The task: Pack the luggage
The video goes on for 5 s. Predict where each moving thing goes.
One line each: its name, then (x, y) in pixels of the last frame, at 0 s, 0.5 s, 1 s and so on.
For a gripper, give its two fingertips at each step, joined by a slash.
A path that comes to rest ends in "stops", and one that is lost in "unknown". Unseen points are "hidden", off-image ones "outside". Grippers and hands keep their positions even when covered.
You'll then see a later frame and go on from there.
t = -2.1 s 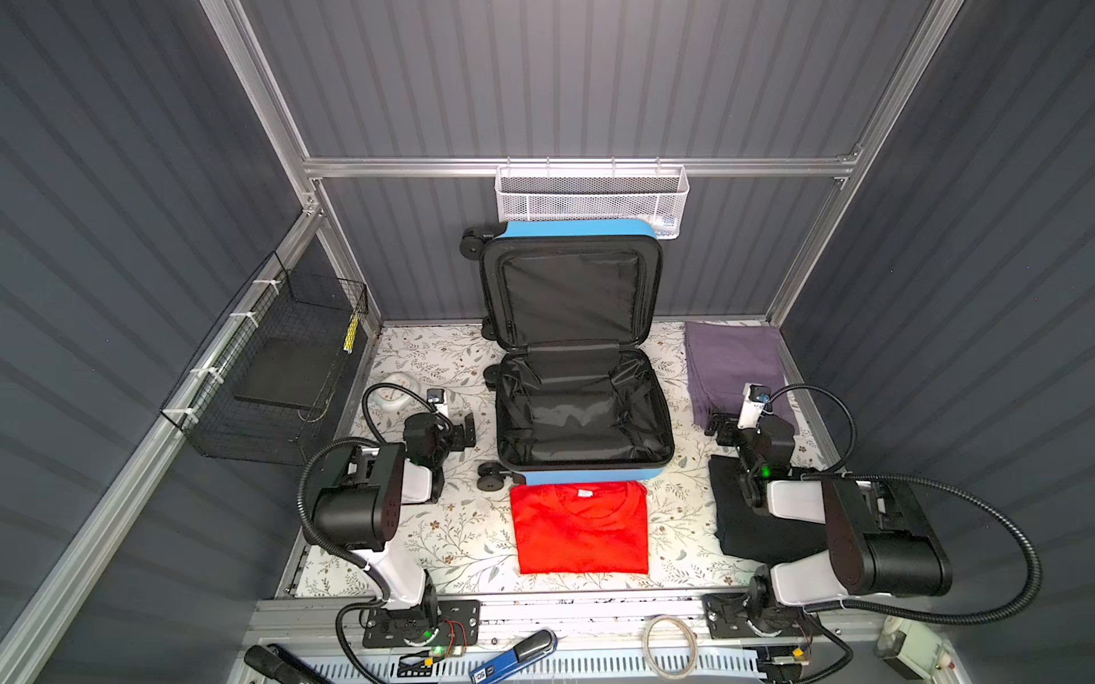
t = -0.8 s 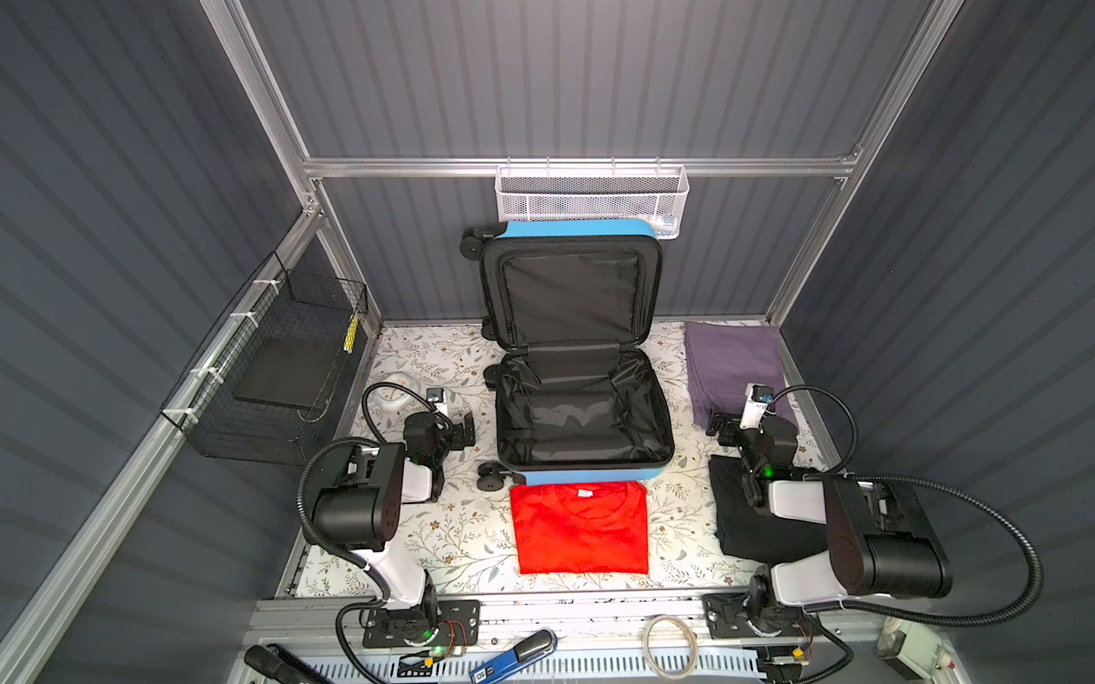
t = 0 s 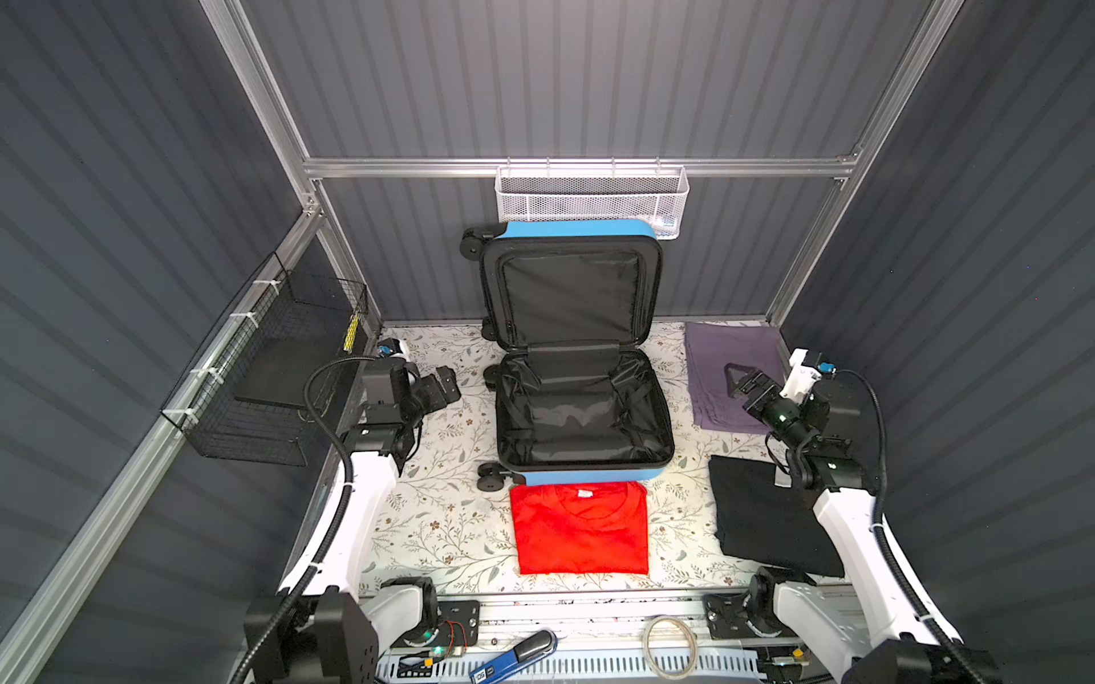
red t-shirt: (580, 527) (580, 527) (580, 527) (580, 527) (580, 527) (582, 527) (584, 527) (585, 530) (579, 512) (587, 447) (589, 400)
robot's left gripper: (410, 388)/(451, 372) (459, 436)/(497, 424) (472, 483)/(506, 468) (497, 516)/(531, 506) (509, 528)/(541, 522) (520, 527)/(548, 522) (535, 525)/(555, 521) (541, 529)/(543, 529) (548, 500)/(550, 499) (576, 425)/(578, 425) (558, 379)/(560, 379)
robot's right gripper: (726, 366)/(753, 383) (675, 426)/(699, 440) (643, 486)/(663, 491) (631, 507)/(655, 512) (632, 513)/(653, 519) (627, 516)/(647, 522) (621, 520)/(635, 524) (625, 527)/(625, 527) (611, 515)/(611, 515) (612, 446)/(612, 446) (623, 390)/(623, 390)

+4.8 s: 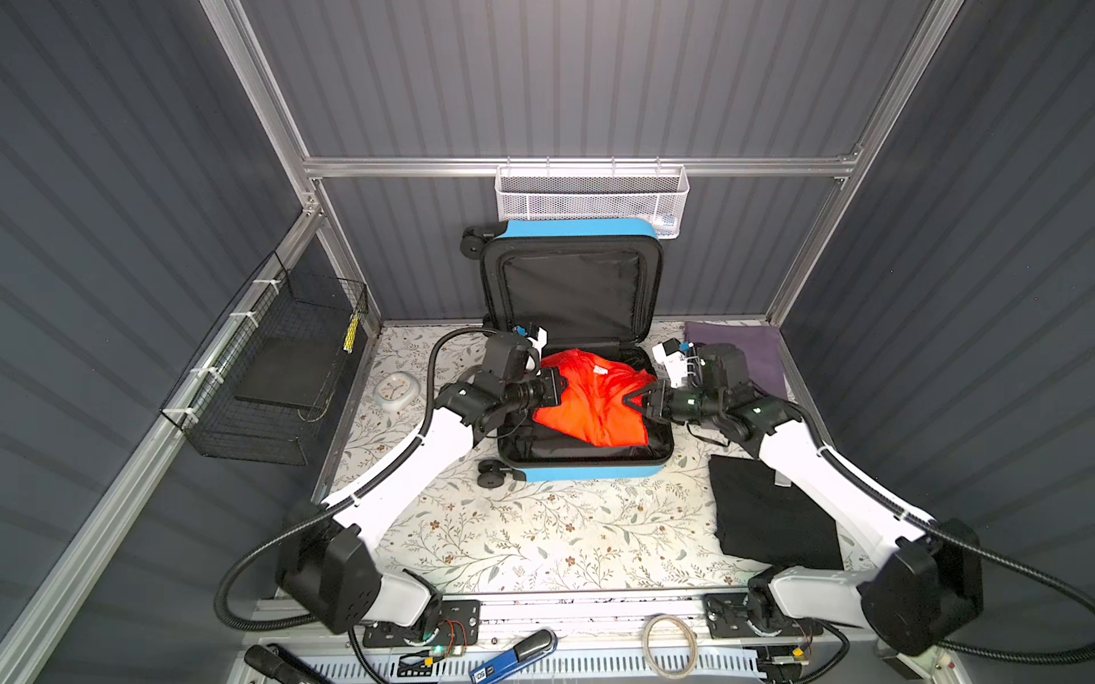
red t-shirt: (594, 398) (582, 402) (580, 414) stops
robot's left gripper: (563, 383)/(566, 383) (549, 388)/(551, 388) (542, 404)/(544, 404) (520, 403)/(556, 400) (524, 388)/(560, 385) (535, 406)/(569, 404) (540, 395)/(574, 392) (609, 403)/(646, 411) (689, 471)/(732, 488) (702, 491)/(745, 507) (705, 499)/(746, 514)
robot's right gripper: (624, 399)/(624, 399) (615, 397)/(616, 397) (613, 403)/(619, 406) (622, 391)/(641, 399) (615, 384)/(630, 389) (602, 399)/(617, 405) (610, 379)/(628, 386) (685, 383)/(713, 400) (780, 419)/(802, 455) (800, 454)/(812, 497) (803, 478)/(808, 523)

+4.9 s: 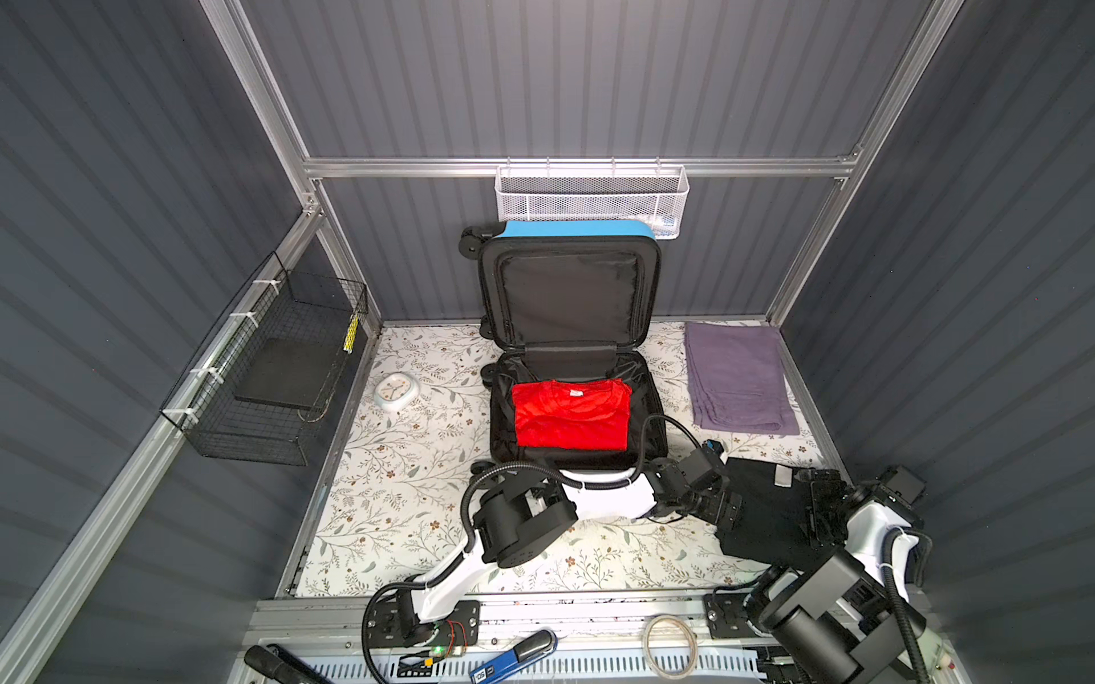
black t-shirt: (775, 513) (776, 514) (778, 515) (778, 511) (749, 480) (743, 474) (743, 474) (743, 472) (743, 469) (714, 432) (670, 394)
robot's left gripper: (701, 498)/(743, 515) (721, 501)/(757, 513) (734, 506)/(746, 509) (740, 491)/(742, 492) (712, 451)/(714, 452) (706, 460)/(708, 461) (705, 460)/(708, 462) (705, 460)/(708, 462) (709, 460)/(712, 461) (723, 413)/(726, 415) (636, 369)/(638, 369)
robot's right gripper: (803, 476)/(808, 520) (807, 484)/(812, 530) (808, 485)/(813, 530) (802, 456)/(804, 498) (799, 451)/(807, 493) (795, 474)/(804, 517) (794, 464)/(801, 502) (787, 474)/(789, 489) (783, 475)/(784, 476) (775, 447)/(775, 448) (709, 391)/(710, 392)

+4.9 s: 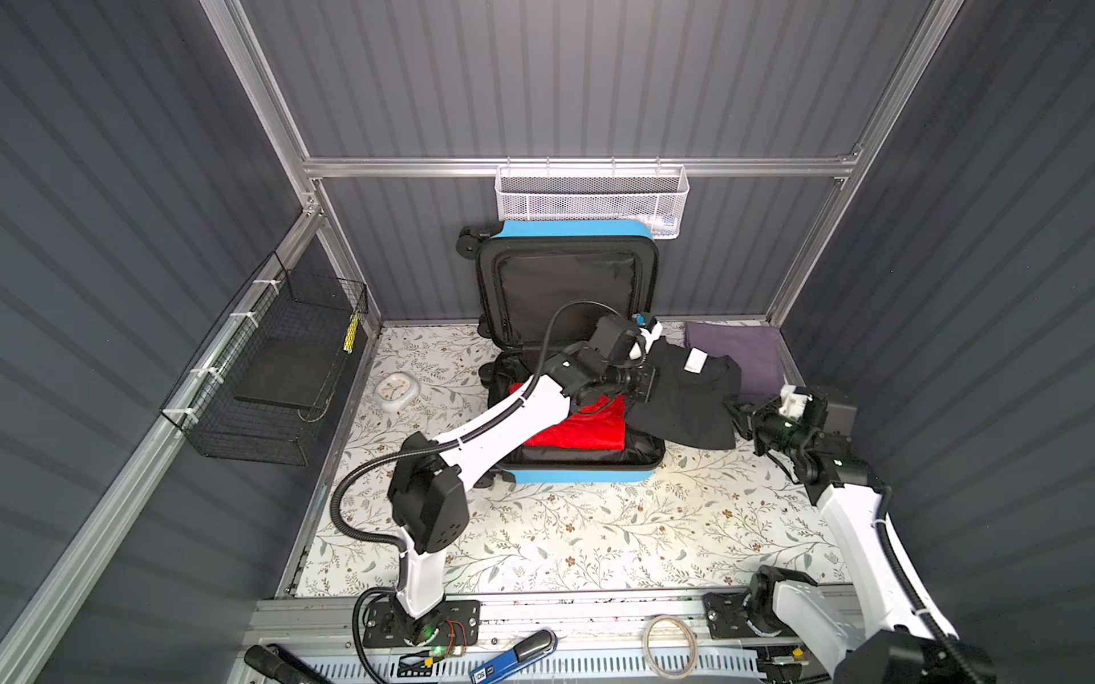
black t-shirt: (686, 395) (608, 389) (581, 396) (572, 404) stops
robot's left gripper: (655, 376)/(658, 377) (570, 371)/(572, 371) (534, 393)/(536, 393) (534, 401)/(538, 402) (512, 388)/(551, 388) (532, 392)/(566, 388) (533, 420)/(565, 415) (537, 380)/(570, 376) (534, 394)/(568, 390) (548, 370)/(583, 371) (570, 384)/(606, 388)
robot's right gripper: (725, 402)/(726, 403) (639, 375)/(640, 375) (610, 391)/(610, 392) (611, 400)/(612, 401) (611, 384)/(627, 399) (600, 381)/(609, 389) (601, 392)/(611, 402) (601, 385)/(612, 396) (599, 411)/(611, 423) (650, 369)/(669, 389) (724, 410)/(738, 441)

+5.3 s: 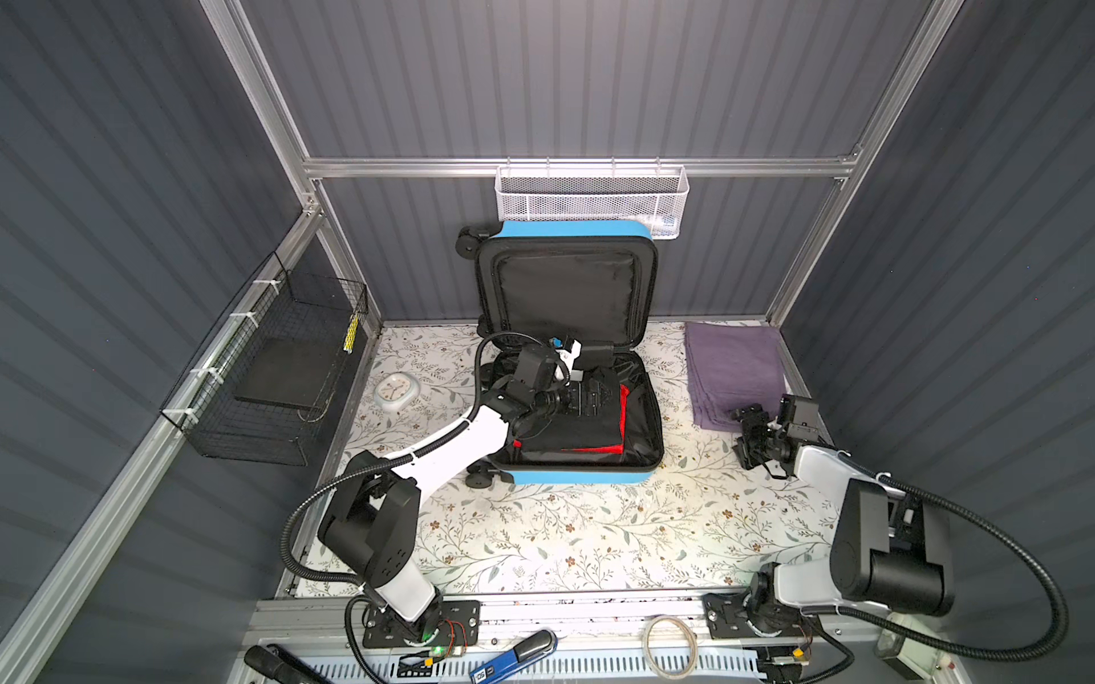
purple folded cloth: (739, 378) (739, 378) (736, 375) (729, 400) (731, 438) (736, 448) (736, 450) (739, 455) (743, 458) (743, 458) (740, 443)
robot's left gripper: (574, 389)/(610, 393) (578, 384)/(614, 388) (580, 384)/(615, 388) (588, 385)/(624, 390) (641, 379)/(678, 394) (672, 385)/(706, 404) (675, 384)/(708, 403) (681, 387)/(714, 405) (683, 386)/(716, 405) (681, 383)/(714, 404) (690, 376)/(726, 397)
robot's right gripper: (729, 410)/(737, 441) (735, 402)/(741, 431) (736, 410)/(737, 415) (734, 424)/(735, 429) (742, 476)/(744, 481) (742, 496)/(744, 502) (744, 498)/(746, 503) (757, 502)/(759, 508) (756, 503)/(758, 509) (754, 500)/(757, 506) (748, 489)/(750, 494)

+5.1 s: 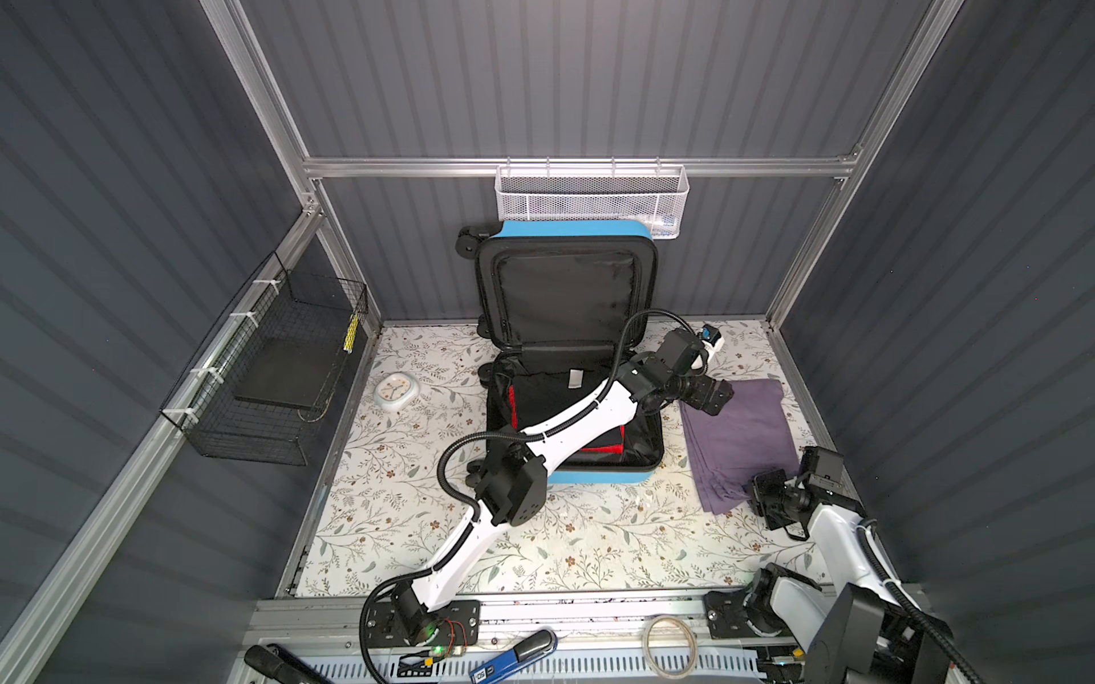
purple folded cloth: (739, 439) (741, 437) (740, 432) (736, 410) (738, 393) (742, 371) (751, 345) (763, 323) (771, 311) stops
robot's left gripper: (691, 372)/(729, 392) (690, 409)/(732, 417) (693, 415)/(735, 424) (659, 355)/(702, 363) (626, 343)/(668, 351) (619, 349)/(658, 353) (622, 351)/(655, 339) (636, 360)/(655, 334) (678, 371)/(684, 337) (710, 387)/(706, 353) (715, 375)/(704, 344)
robot's right gripper: (748, 485)/(749, 490) (750, 477)/(751, 483) (748, 473)/(750, 478) (767, 420)/(769, 425) (775, 368)/(777, 373) (771, 341)/(772, 345) (775, 312)/(775, 315) (784, 291)/(783, 293) (790, 277)/(790, 279) stops

